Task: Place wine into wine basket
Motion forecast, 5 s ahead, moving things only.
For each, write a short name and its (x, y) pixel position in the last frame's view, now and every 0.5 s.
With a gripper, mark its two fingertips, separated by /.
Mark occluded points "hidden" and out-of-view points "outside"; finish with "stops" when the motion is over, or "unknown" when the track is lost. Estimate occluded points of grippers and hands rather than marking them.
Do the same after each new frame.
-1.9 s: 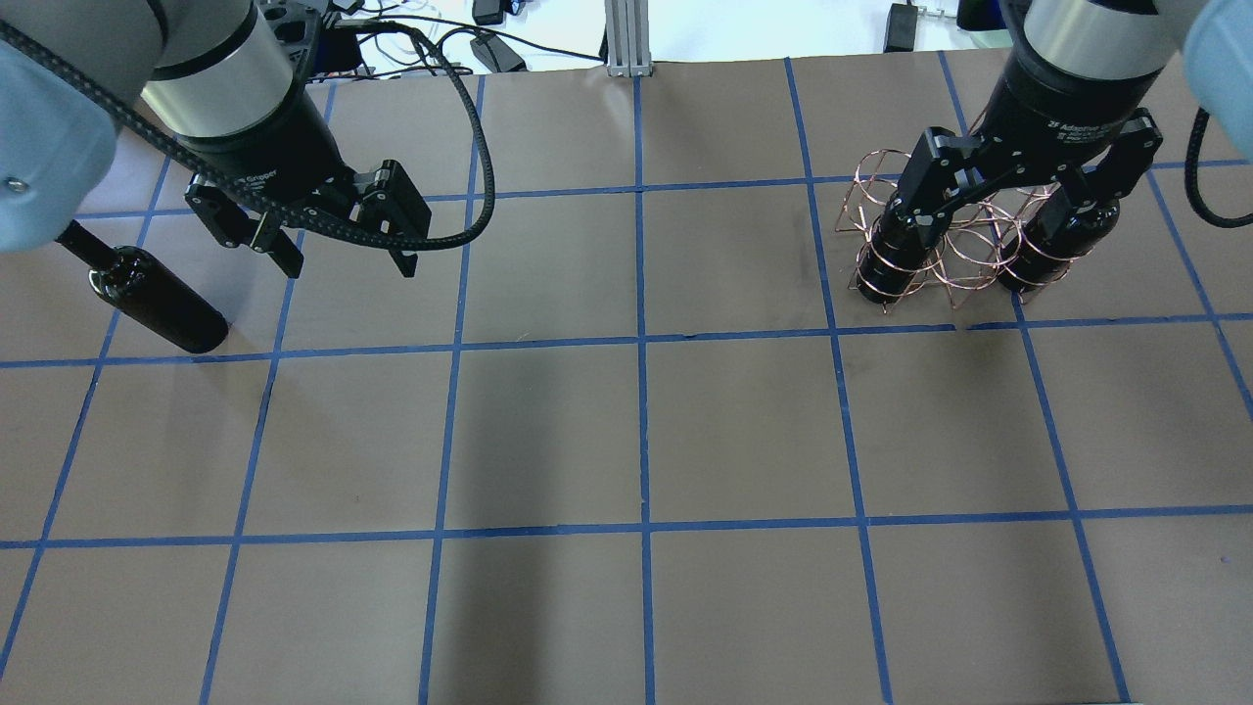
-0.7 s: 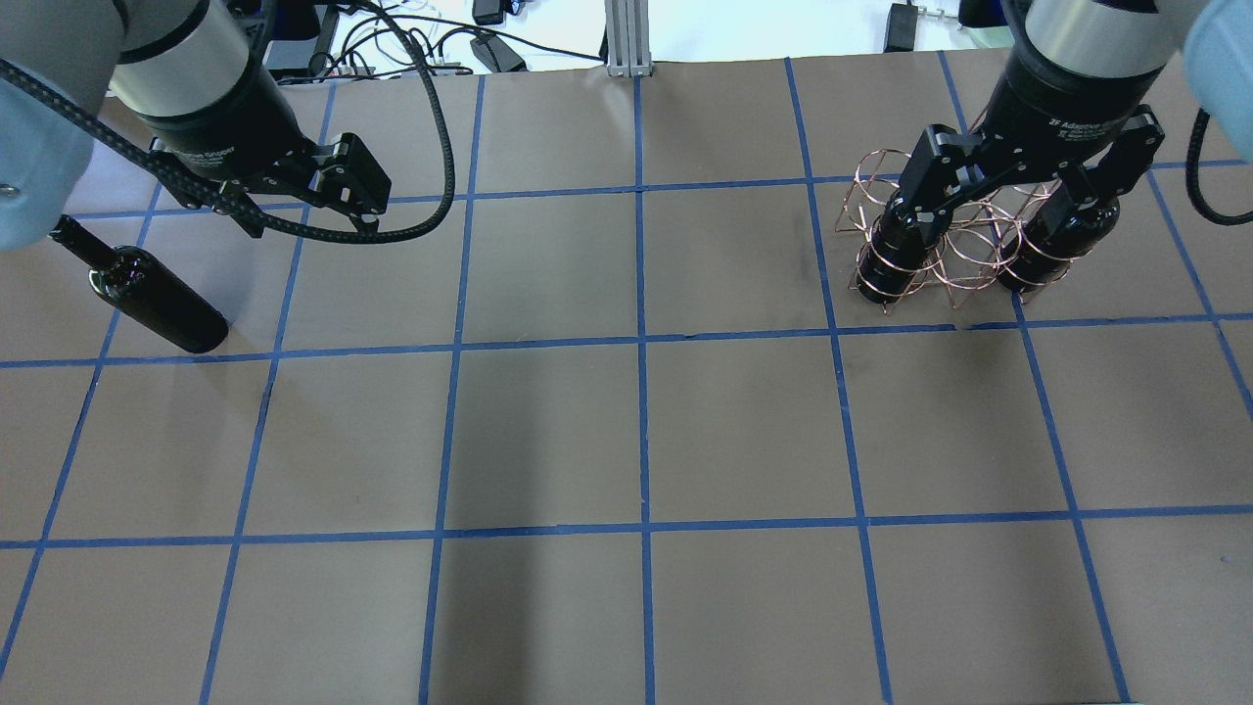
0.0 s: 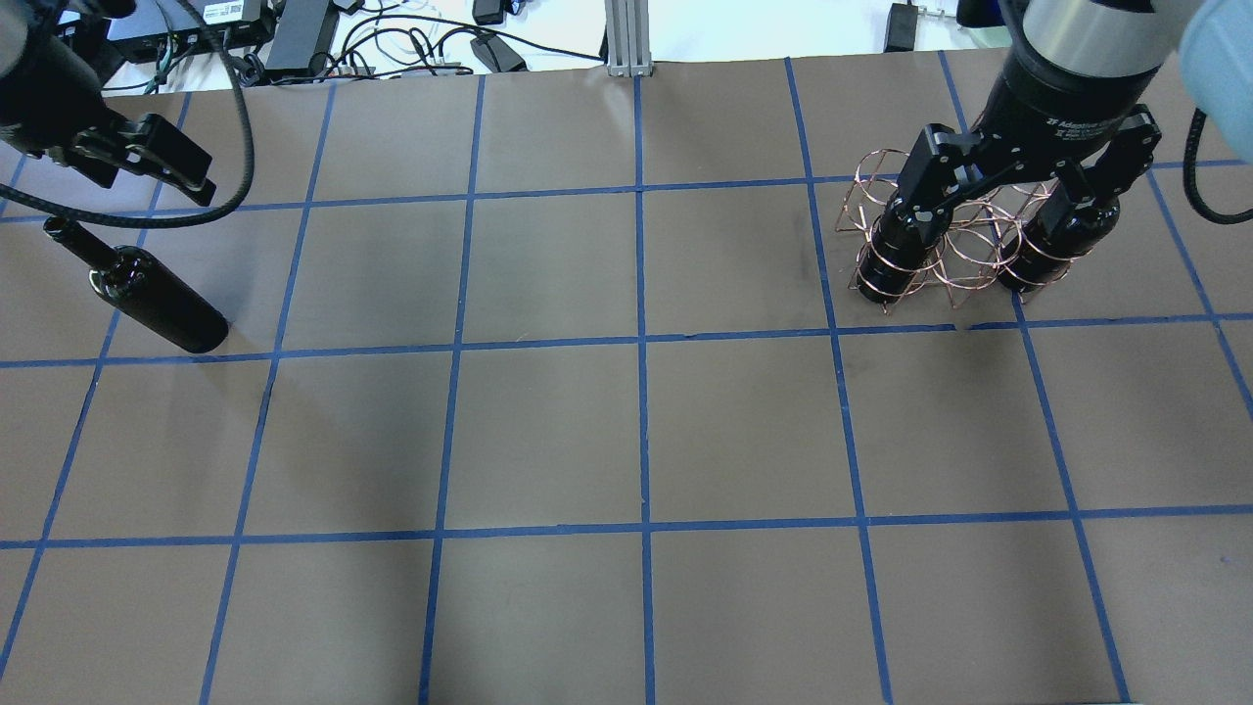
dark wine bottle: (153, 296) (153, 296) (153, 296) (153, 296) (153, 296) (153, 296) (153, 296) (153, 296) (153, 296) (173, 283) (203, 264)
robot's left gripper: (111, 179)/(202, 195) (28, 238)/(112, 240) (8, 252)/(89, 250) (2, 248)/(83, 245) (15, 251)/(96, 242) (39, 250)/(112, 240) (52, 246)/(108, 238) (54, 238)/(99, 233) (62, 236)/(100, 232) (74, 236)/(102, 233) (94, 214)/(120, 212)

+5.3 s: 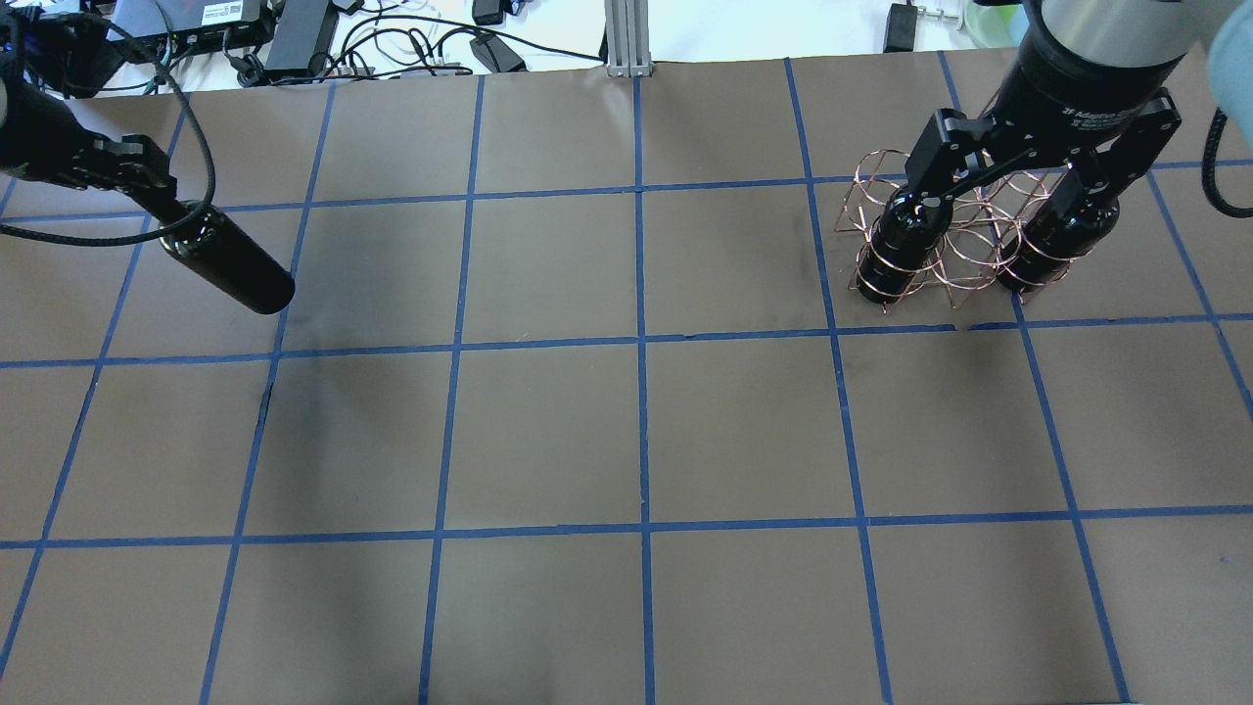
dark wine bottle: (221, 253) (348, 316) (470, 378) (516, 413) (526, 422) (540, 427) (546, 432) (550, 436) (552, 441) stops
robot's left gripper: (146, 189)/(173, 187) (267, 237)/(296, 231) (417, 315)/(448, 304) (479, 365)/(509, 350) (487, 379)/(515, 361) (499, 384)/(526, 365) (507, 388)/(533, 369) (511, 393)/(537, 374) (513, 399)/(539, 380) (510, 405)/(539, 385) (491, 405)/(558, 359)
robot's right gripper: (936, 217)/(1054, 207) (935, 216)/(1053, 207) (935, 217)/(1053, 208) (934, 217)/(1052, 208) (930, 215)/(1047, 206) (936, 216)/(1052, 206) (937, 219)/(1051, 207) (936, 215)/(1050, 203) (933, 193)/(1047, 181) (933, 188)/(1047, 175) (927, 194)/(1036, 183)

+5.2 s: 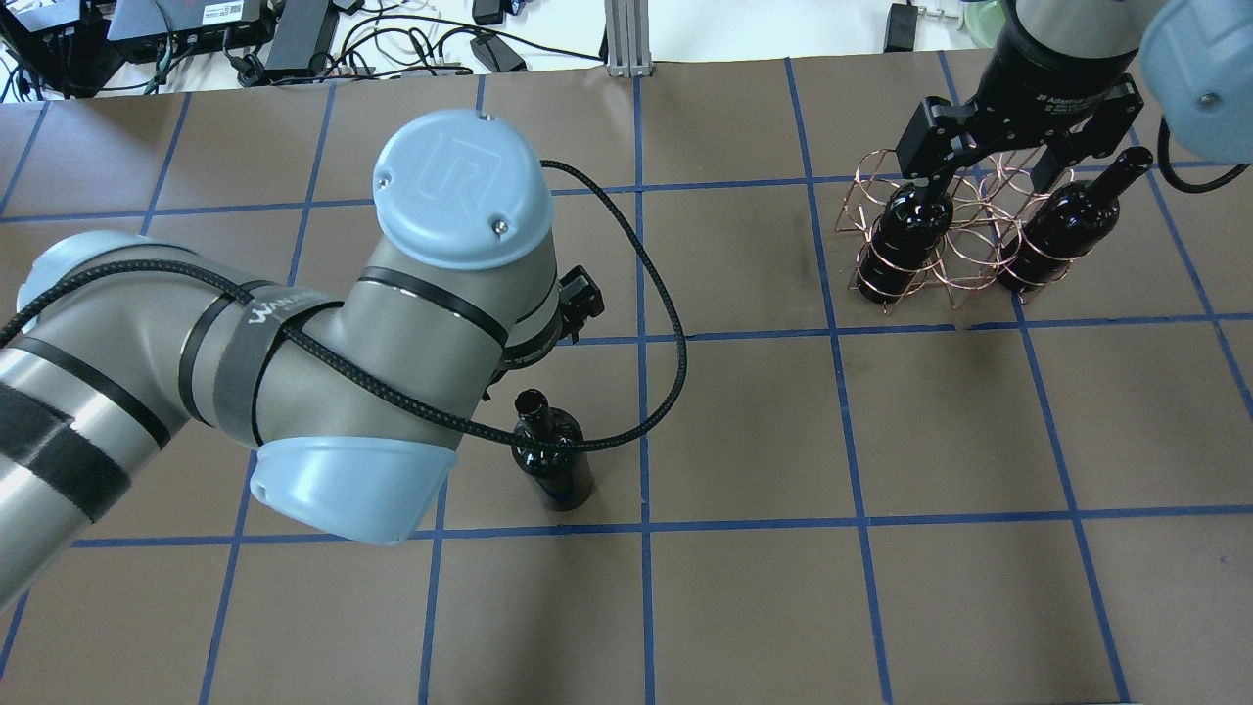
robot's left gripper: (488, 387)/(562, 337) (437, 316)/(523, 263) (284, 275)/(386, 239) (212, 282)/(316, 264) (194, 286)/(295, 273) (122, 288)/(226, 283) (122, 295)/(225, 289) (126, 297)/(227, 289) (122, 282)/(223, 274) (127, 289)/(226, 281) (125, 293)/(224, 285)
robot's right gripper: (926, 195)/(1035, 183) (928, 184)/(1036, 176) (926, 186)/(1036, 176) (792, 217)/(898, 206) (625, 280)/(732, 280) (503, 354)/(605, 357) (485, 387)/(579, 389) (492, 400)/(577, 404) (501, 417)/(574, 421) (507, 425)/(570, 430) (514, 426)/(561, 430)

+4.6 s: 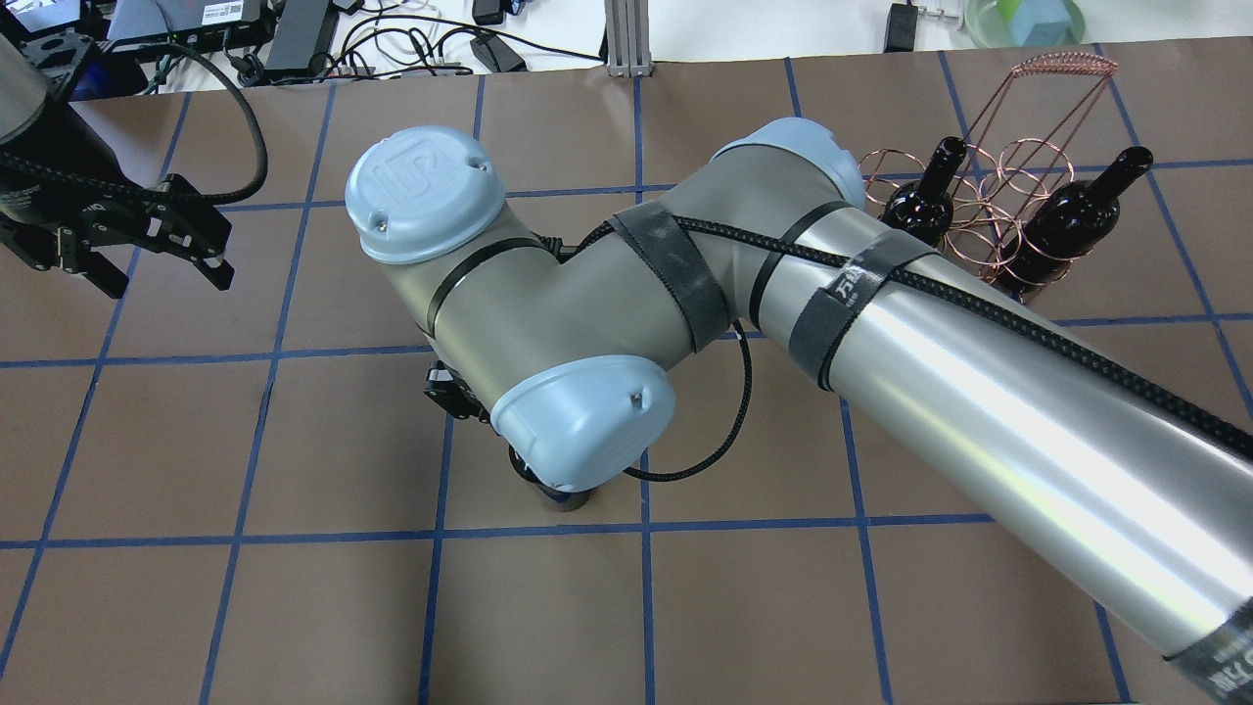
dark wine bottle: (550, 456) (550, 442) (550, 428) (633, 383) (800, 305) (967, 228) (1087, 195) (1076, 164) (1047, 163) (1020, 164) (1022, 176)
robot's left gripper: (127, 290)/(226, 282) (124, 294)/(223, 286) (125, 296)/(224, 287) (129, 293)/(229, 285) (189, 281)/(293, 271) (296, 271)/(403, 262) (319, 269)/(425, 263) stops
robot's right gripper: (507, 425)/(569, 429) (518, 427)/(556, 430) (518, 424)/(550, 425) (564, 338)/(598, 339) (760, 224)/(796, 221) (994, 165)/(1033, 156) (1151, 123)/(1189, 110) (1129, 98)/(1164, 85) (1097, 98)/(1130, 86) (1061, 103)/(1092, 91) (1070, 115)/(1101, 101)

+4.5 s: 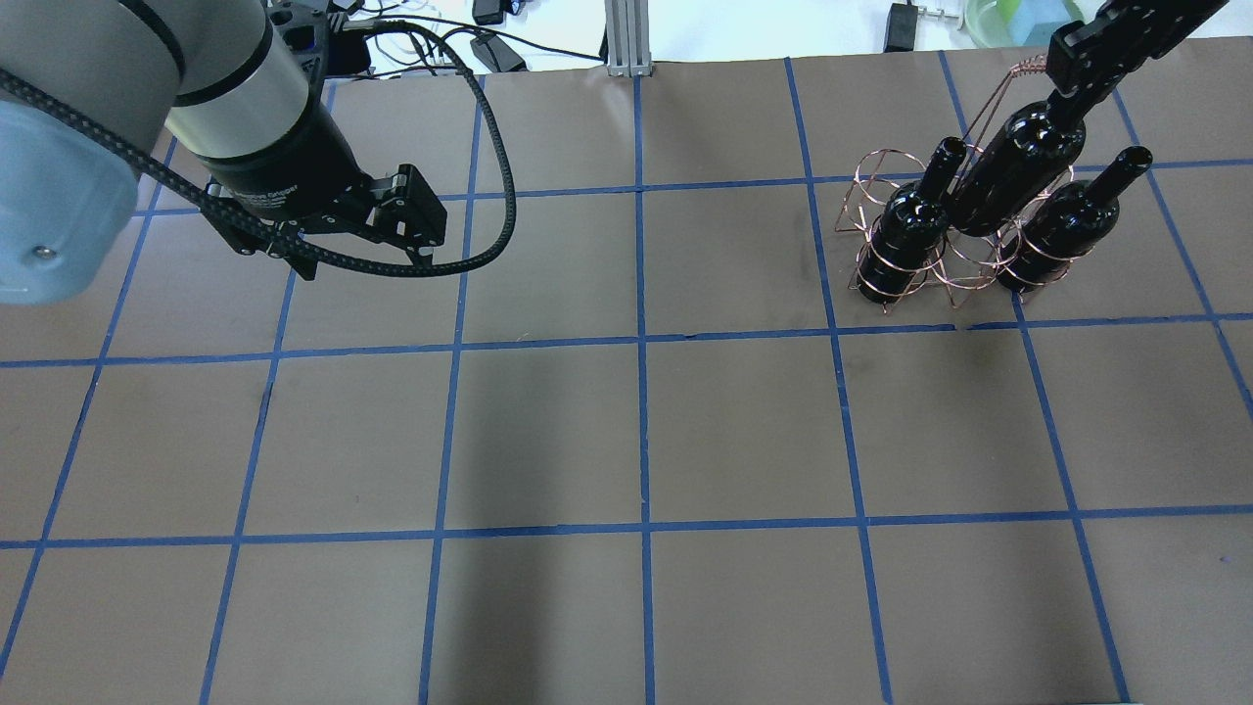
dark wine bottle: (1020, 163) (1022, 175) (1023, 188) (1019, 197) (1010, 206) (1002, 215) (995, 224) (990, 231) stops
robot's right gripper: (1064, 102)/(1095, 90) (1069, 113)/(1100, 100) (1067, 127)/(1097, 114) (1061, 138)/(1091, 125) (1052, 148)/(1080, 136) (1043, 156)/(1070, 144) (1033, 167)/(1059, 155) (1024, 181)/(1049, 170) (1018, 187)/(1047, 174) (1036, 174)/(1117, 139) (983, 151)/(1094, 137)

